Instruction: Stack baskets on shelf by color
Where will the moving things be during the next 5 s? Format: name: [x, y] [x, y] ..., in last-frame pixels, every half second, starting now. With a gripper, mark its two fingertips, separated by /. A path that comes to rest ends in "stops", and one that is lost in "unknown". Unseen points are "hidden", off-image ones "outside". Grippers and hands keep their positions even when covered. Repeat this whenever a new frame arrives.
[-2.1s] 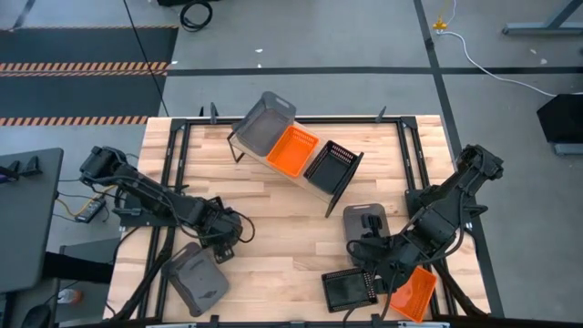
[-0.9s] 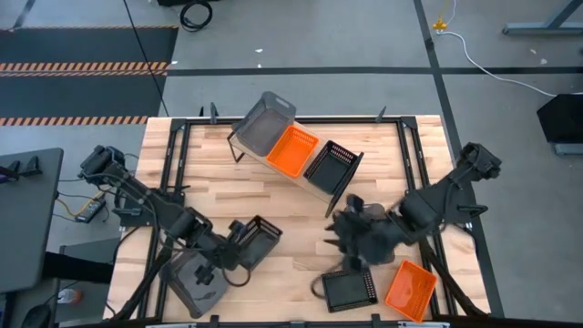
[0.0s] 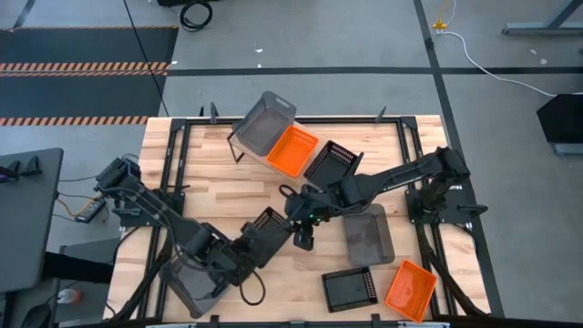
black perforated basket: [265, 237] [271, 243] [272, 240] [279, 244] [286, 248] [298, 228] [312, 195] [325, 165] [331, 163] stops
robot's left gripper: [252, 256]/[251, 257] [258, 258]/[258, 259] [257, 255]/[256, 256] [260, 255]/[258, 257] [267, 250]/[261, 259] [265, 239]/[262, 251] [260, 233]/[259, 241] [272, 243]/[271, 251] [273, 246]/[273, 254] stops
robot's right gripper: [287, 229]/[289, 219] [285, 231]/[286, 220] [289, 233]/[291, 223] [289, 225]/[289, 223] [293, 225]/[293, 225] [296, 219]/[296, 219] [318, 175]/[318, 175] [334, 143]/[334, 143] [339, 145]/[339, 145] [340, 139]/[340, 139] [346, 149]/[346, 149]

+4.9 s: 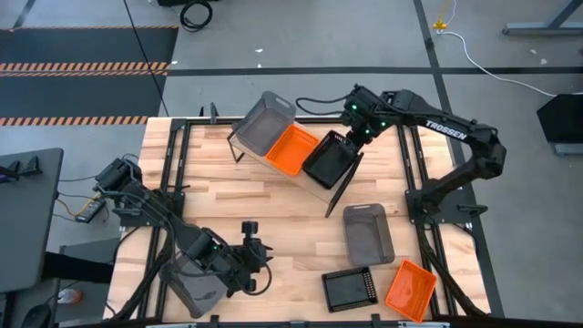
robot's left gripper: [273, 249]/[273, 257] [274, 249]/[274, 257] [274, 250]/[274, 257] [275, 247]/[275, 255] [275, 247]/[275, 255] [275, 247]/[275, 255] [274, 244]/[274, 251] [249, 249]/[250, 257] [250, 227]/[251, 235] [236, 249]/[238, 256] [211, 290]/[213, 294]
robot's right gripper: [345, 146]/[345, 146] [348, 149]/[349, 147] [348, 151]/[352, 144] [351, 150]/[356, 143] [347, 155]/[351, 148] [344, 160]/[348, 152] [344, 162]/[347, 154] [346, 158]/[349, 149] [354, 198]/[354, 187] [353, 238]/[352, 226] [343, 238]/[343, 227]

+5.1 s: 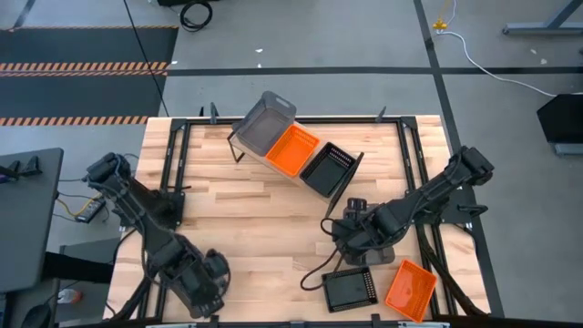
gray plastic basket: [195, 279] [195, 279] [197, 276] [206, 264] [215, 252] [232, 221] [253, 178] [259, 133] [262, 106] [265, 104] [267, 109]
robot's left gripper: [210, 298]/[212, 301] [213, 310]/[216, 314] [212, 299]/[218, 310] [220, 298]/[222, 305] [225, 298]/[225, 298] [241, 259]/[241, 260] [252, 217]/[252, 218] [248, 163]/[248, 164] [244, 134]/[244, 135] [250, 134]/[250, 134] [249, 131]/[246, 134]
robot's right gripper: [342, 238]/[343, 226] [341, 236]/[341, 225] [345, 247]/[346, 235] [349, 254]/[349, 242] [349, 255]/[349, 243] [349, 255]/[349, 243] [349, 255]/[349, 244] [341, 241]/[341, 230] [340, 242]/[339, 231] stops

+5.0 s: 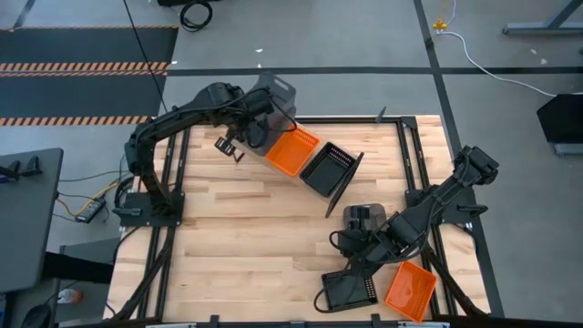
robot's left gripper: [249, 131]/[246, 134] [250, 131]/[247, 136] [251, 132]/[247, 138] [250, 131]/[248, 136] [251, 131]/[249, 136] [258, 165]/[257, 170] [290, 227]/[288, 231] [294, 272]/[292, 275] [295, 279]/[293, 281] [292, 277]/[290, 279] [290, 276]/[289, 278]
robot's right gripper: [341, 246]/[341, 234] [341, 246]/[341, 235] [341, 246]/[341, 234] [340, 247]/[340, 235] [340, 247]/[340, 235] [344, 254]/[344, 242] [353, 273]/[352, 262] [372, 278]/[376, 268] [392, 303]/[398, 294] [399, 326]/[404, 316] [404, 312]/[408, 303]

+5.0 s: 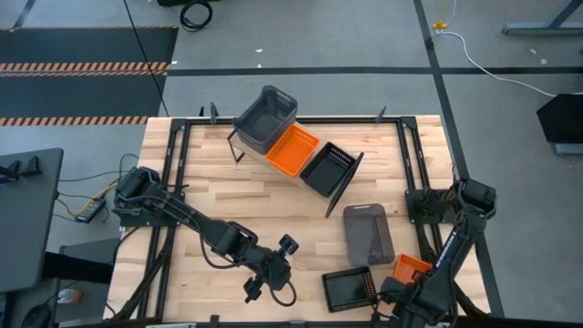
orange perforated basket: [411, 283] [411, 282] [406, 283] [400, 283] [393, 283] [375, 279] [365, 271] [344, 251] [331, 232] [341, 234] [341, 230]
orange perforated basket: [411, 286] [411, 285] [406, 285] [400, 286] [393, 286] [375, 282] [370, 279] stops
gray plastic basket: [368, 235] [368, 235] [365, 234] [361, 233] [357, 232] [348, 228] stops
black perforated basket: [349, 290] [349, 290] [346, 290] [342, 291] [338, 292] [330, 293] [325, 294] [320, 295] stops
robot's left gripper: [291, 276]/[289, 278] [289, 278]/[287, 281] [289, 278]/[287, 280] [288, 278]/[287, 280] [288, 278]/[287, 280] [287, 278]/[286, 280] [285, 278]/[283, 280] [283, 273]/[282, 274] [272, 265]/[272, 266] [264, 278]/[264, 279] [266, 282]/[265, 283]
robot's right gripper: [404, 312]/[409, 303] [405, 308]/[406, 306] [404, 303]/[404, 303] [397, 288]/[397, 288] [398, 273]/[399, 273] [379, 266]/[379, 266] [367, 253]/[367, 253] [343, 241]/[343, 240] [331, 234]/[331, 234] [339, 242]/[339, 238] [338, 241]/[345, 224]

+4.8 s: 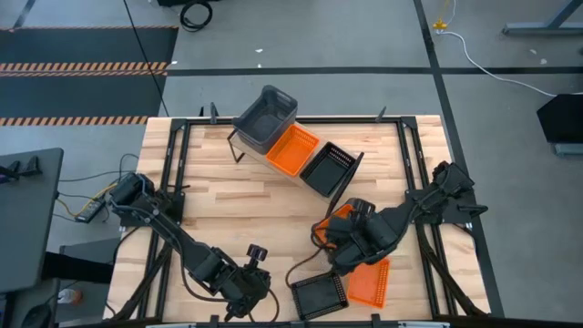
orange perforated basket: [341, 231] [341, 230] [341, 230] [342, 229] [344, 227] [341, 225] [320, 217] [299, 210] [277, 188] [276, 148] [290, 132]
robot's right gripper: [341, 240]/[346, 225] [343, 232]/[350, 218] [331, 243]/[338, 230] [326, 248]/[333, 236] [329, 246]/[334, 238] [340, 245]/[341, 244] [339, 249]/[339, 249] [312, 248]/[312, 248] [282, 214]/[282, 213] [275, 165]/[275, 165] [294, 152]/[294, 152]

